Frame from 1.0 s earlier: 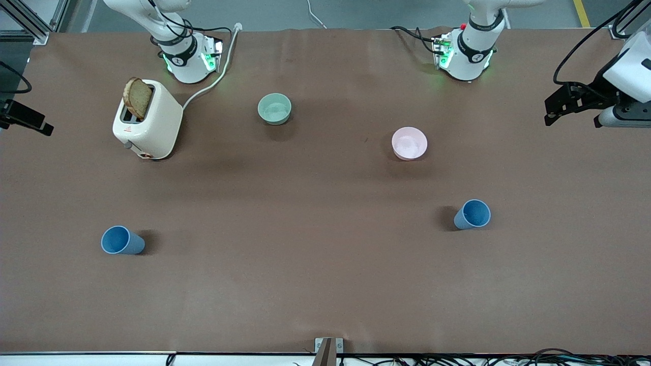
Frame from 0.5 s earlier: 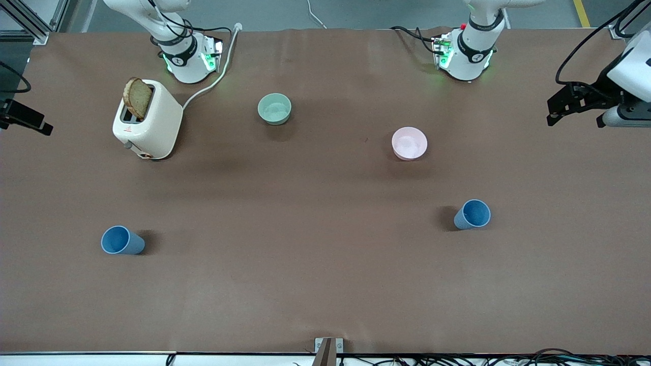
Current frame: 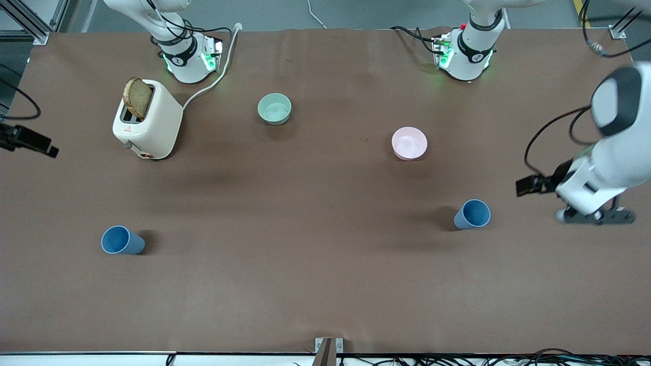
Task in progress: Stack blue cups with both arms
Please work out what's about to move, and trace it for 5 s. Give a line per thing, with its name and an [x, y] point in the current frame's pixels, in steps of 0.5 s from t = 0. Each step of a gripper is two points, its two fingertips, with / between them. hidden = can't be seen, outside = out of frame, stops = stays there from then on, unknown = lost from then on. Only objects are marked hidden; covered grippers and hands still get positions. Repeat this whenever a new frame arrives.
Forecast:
blue cup: [122, 241] [122, 241] [122, 241] [122, 241] [121, 242] [116, 245] [117, 240] [120, 227] [146, 220] [188, 216] [240, 212]
blue cup: [472, 215] [472, 215] [472, 213] [471, 212] [471, 210] [471, 210] [452, 213] [410, 214] [373, 213] [338, 211] [337, 210]
robot's left gripper: [519, 192]/[556, 193] [491, 222]/[522, 221] [478, 226]/[505, 225] [479, 222]/[506, 221] [480, 216]/[506, 215] [478, 215]/[496, 214] [485, 217]/[487, 217] [447, 221]/[448, 221] [355, 203]/[357, 203] [345, 208]/[349, 206] [360, 226]/[383, 215]
robot's right gripper: [17, 147]/[55, 153] [43, 196]/[78, 200] [70, 226]/[100, 229] [87, 235]/[116, 237] [100, 238]/[120, 240] [103, 243]/[104, 243] [100, 244]/[102, 244] [100, 230]/[101, 230] [129, 215]/[131, 215] [173, 214]/[174, 215] [225, 212]/[227, 212]

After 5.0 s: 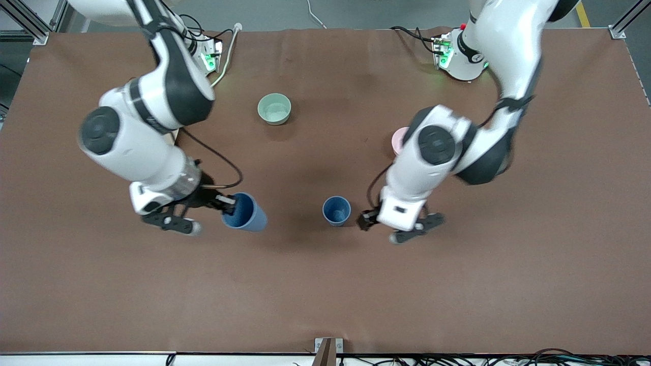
blue cup: [244, 211] [285, 207] [325, 203] [334, 202] [333, 201] [336, 204] stops
robot's left gripper: [366, 227]/[391, 216] [499, 193]/[539, 184] [565, 130]/[614, 125] [566, 120]/[612, 117] [560, 125]/[605, 122] [553, 114]/[597, 114] [545, 115]/[587, 115] [549, 115]/[592, 115] [552, 117]/[596, 117] stops
robot's right gripper: [231, 211]/[232, 211] [311, 199]/[312, 200] [325, 198]/[326, 199] [321, 199]/[322, 199] [320, 198]/[321, 198] [315, 197]/[325, 200] [293, 198]/[322, 206] [179, 187]/[211, 196] [89, 166]/[121, 174] outside/[37, 143] outside/[31, 135]

